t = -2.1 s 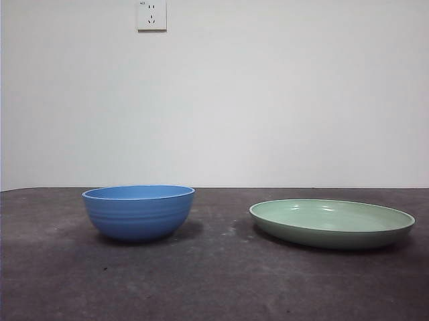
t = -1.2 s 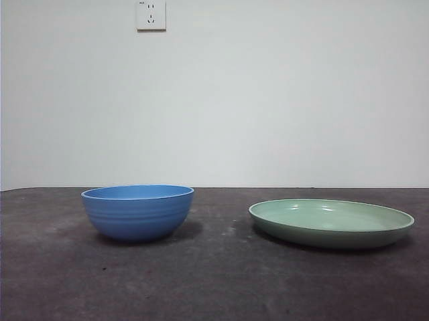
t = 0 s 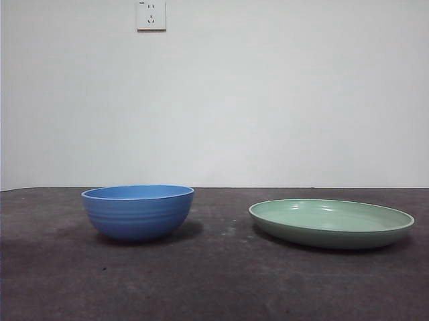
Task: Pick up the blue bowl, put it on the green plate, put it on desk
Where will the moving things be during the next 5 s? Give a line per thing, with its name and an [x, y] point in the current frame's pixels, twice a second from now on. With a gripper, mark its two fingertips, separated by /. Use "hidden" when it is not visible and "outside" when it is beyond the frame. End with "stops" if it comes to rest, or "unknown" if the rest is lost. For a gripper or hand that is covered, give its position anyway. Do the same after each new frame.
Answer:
blue bowl: [138, 213] [138, 213] [138, 213] [138, 213] [138, 213] [138, 213] [138, 213] [138, 213] [142, 213] [143, 211] [165, 147]
left gripper: outside outside outside outside [42, 75]/[95, 43] [72, 150]/[125, 138] [78, 197]/[128, 191] [86, 201]/[114, 201] [96, 203]/[106, 203] [96, 202]/[106, 201] [118, 139]/[126, 137]

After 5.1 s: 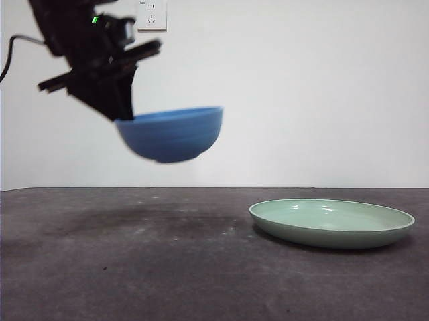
blue bowl: [170, 134] [230, 81] [297, 121] [325, 186] [329, 206] stops
left gripper: [123, 126]/[130, 124] [183, 82]/[190, 80] [249, 121]/[255, 118] [275, 178]/[280, 176] [266, 197]/[292, 191] outside outside outside outside outside outside

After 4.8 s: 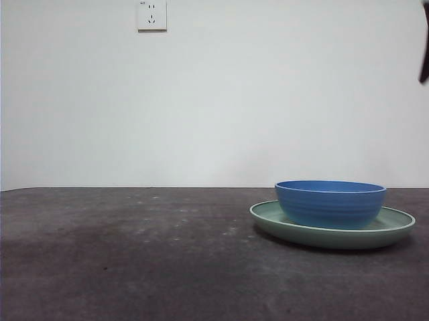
blue bowl: [330, 207] [330, 207] [330, 207] [324, 203] [292, 181] [235, 145] [200, 173] [193, 205] [194, 209] stops
green plate: [332, 224] [332, 224] [332, 224] [327, 220] [295, 200] [234, 164] [199, 193] [191, 225] stops
right gripper: [422, 84]/[428, 96] [390, 182]/[423, 195] [385, 215]/[403, 221] [384, 211]/[390, 213] [353, 186]/[359, 188] [298, 156]/[303, 158] [266, 182]/[271, 184] [256, 212]/[270, 219] [275, 155]/[301, 167] [303, 37]/[330, 54] outside

